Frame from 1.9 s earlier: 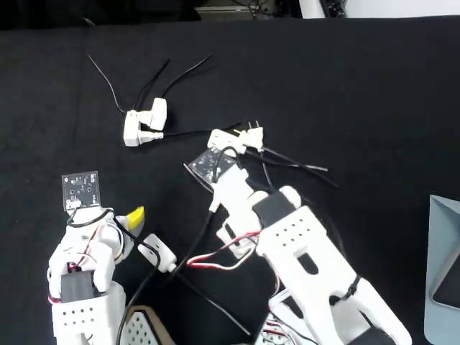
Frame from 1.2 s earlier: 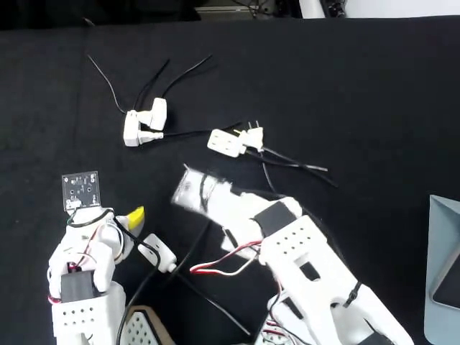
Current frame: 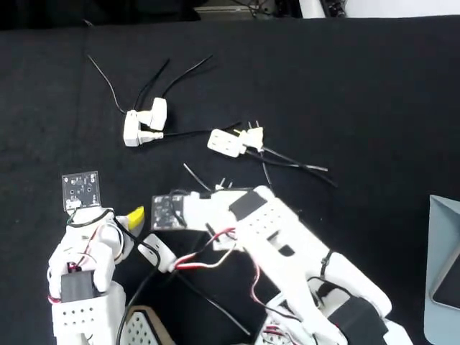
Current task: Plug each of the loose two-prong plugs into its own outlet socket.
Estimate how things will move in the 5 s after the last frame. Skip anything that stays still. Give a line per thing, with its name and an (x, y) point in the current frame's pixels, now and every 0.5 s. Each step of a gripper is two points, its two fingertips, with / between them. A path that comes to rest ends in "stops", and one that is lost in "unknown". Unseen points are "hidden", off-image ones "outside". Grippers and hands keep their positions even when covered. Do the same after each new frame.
white two-prong plug with black cord: (220, 193) (219, 193) hidden hidden (215, 206) (209, 206) (200, 209) (186, 220) stops
right gripper: (218, 232)/(220, 203) (211, 231)/(211, 202) (203, 223)/(203, 195) (194, 209)/(201, 182) (199, 188)/(216, 170) (198, 185)/(218, 172) (195, 185)/(216, 175) (183, 195)/(205, 185) (180, 200)/(201, 190) (178, 204)/(198, 193) (176, 208)/(196, 196)

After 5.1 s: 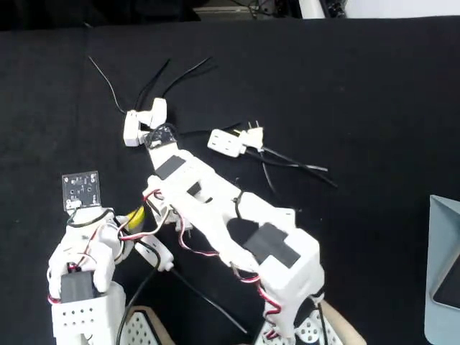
white two-prong plug with black cord: (183, 221) (199, 222) (215, 222) (217, 222) (211, 222) (224, 223) (222, 224) hidden (245, 173) (272, 162) (286, 158)
left gripper: (142, 207)/(95, 208) (142, 207)/(95, 208) (142, 207)/(95, 208) (142, 207)/(95, 208) (142, 207)/(95, 208) (142, 207)/(95, 208) (142, 207)/(95, 208) (145, 210)/(97, 211) (153, 218)/(107, 218) (150, 196)/(103, 198) (159, 184)/(114, 182)
right gripper: (175, 209)/(195, 197) (190, 208)/(211, 197) (205, 207)/(226, 197) (208, 210)/(227, 199) (201, 218)/(219, 206) (213, 219)/(230, 211) (216, 215)/(228, 208) (221, 193)/(233, 187) (240, 177)/(253, 173) (265, 166)/(279, 167) (278, 161)/(292, 164)

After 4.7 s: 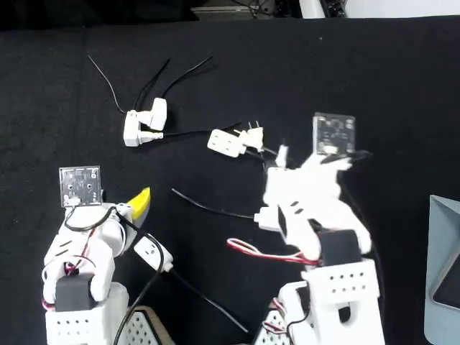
white two-prong plug with black cord: (280, 161) (290, 157) (300, 152) (307, 149) (309, 148) (309, 148) (309, 148) (309, 148) (306, 151) (286, 157) (256, 170)
white outlet socket with black cord: (226, 143) (226, 143) (226, 143) (226, 143) (226, 143) hidden hidden hidden hidden (188, 204) (189, 205)
white two-prong plug with black cord: (256, 136) (256, 136) (256, 136) (256, 136) (256, 136) (258, 135) (262, 128) stops
left gripper: (149, 188)/(102, 190) (166, 181)/(123, 177) (184, 175)/(143, 163) (205, 169)/(170, 150) (232, 164)/(207, 139) (239, 158)/(223, 133) (235, 151)/(225, 132) (209, 182)/(200, 164) (194, 214)/(182, 198) (184, 214)/(169, 201) (167, 204)/(141, 196)
right gripper: (272, 164)/(286, 166) (282, 159)/(295, 163) (292, 154)/(305, 159) (298, 151)/(311, 157) (299, 150)/(312, 157) (300, 149)/(313, 157) (300, 149)/(313, 157) (300, 149)/(313, 157) (297, 152)/(310, 158) (278, 159)/(292, 162) (249, 174)/(262, 174)

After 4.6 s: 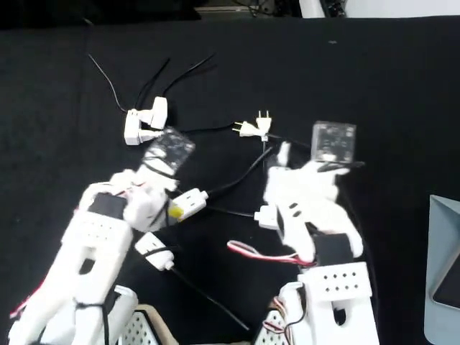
white two-prong plug with black cord: (281, 158) (249, 173) (217, 189) (185, 204) (186, 200) (186, 195) (193, 188) (220, 174) (223, 176) (224, 177) (214, 186)
white outlet socket with black cord: (188, 204) (189, 205) (189, 205) (190, 206) (190, 206) (190, 206) (190, 206) (190, 206) (192, 204) (201, 196) (203, 196)
left gripper: (182, 213)/(166, 201) (163, 202)/(135, 194) (144, 191)/(104, 188) (124, 180)/(73, 182) (126, 184)/(75, 185) (128, 187)/(78, 189) (136, 198)/(89, 197) (163, 230)/(123, 216) (170, 225)/(138, 208) (187, 211)/(155, 196) (173, 198)/(137, 188)
right gripper: (274, 161)/(287, 163) (243, 177)/(256, 176) (212, 193)/(224, 189) (180, 208)/(193, 202) (180, 204)/(193, 198) (180, 199)/(193, 193) (187, 192)/(199, 186) (213, 177)/(226, 174) (217, 179)/(229, 175) (218, 180)/(231, 176) (208, 190)/(220, 185)

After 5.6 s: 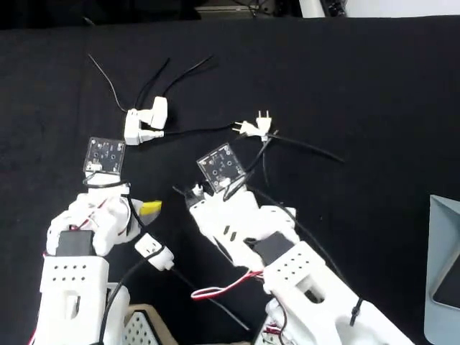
white two-prong plug with black cord: (199, 198) (196, 194) (195, 195) (197, 191) (195, 188) (202, 197) (205, 199) (205, 200) (206, 199) (210, 200) (213, 203)
left gripper: (161, 203)/(118, 199) (162, 204)/(118, 201) (162, 205)/(119, 201) (162, 205)/(119, 201) (162, 205)/(119, 201) (166, 165)/(111, 165) (200, 186)/(151, 174) (197, 193)/(149, 183) (195, 188)/(146, 179) (204, 190)/(155, 179) (203, 192)/(155, 180)
right gripper: (194, 202)/(206, 196) (191, 198)/(202, 192) (190, 199)/(201, 193) (192, 196)/(203, 189) (190, 193)/(202, 185) (197, 202)/(208, 194) (200, 204)/(212, 196) (200, 204)/(211, 196) (201, 204)/(213, 196) (205, 204)/(217, 196) (209, 207)/(221, 200)

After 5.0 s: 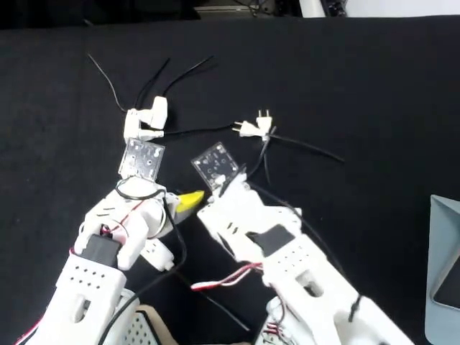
left gripper: (203, 192)/(155, 180) (203, 192)/(155, 180) (202, 192)/(154, 180) (175, 179)/(125, 176) (166, 176)/(116, 175) stops
right gripper: (209, 207)/(221, 200) (213, 213)/(225, 206) (214, 208)/(226, 201) (214, 202)/(226, 194) (212, 204)/(227, 192) (212, 206)/(231, 191) (213, 208)/(233, 191) (213, 210)/(233, 191) (214, 212)/(232, 192) stops

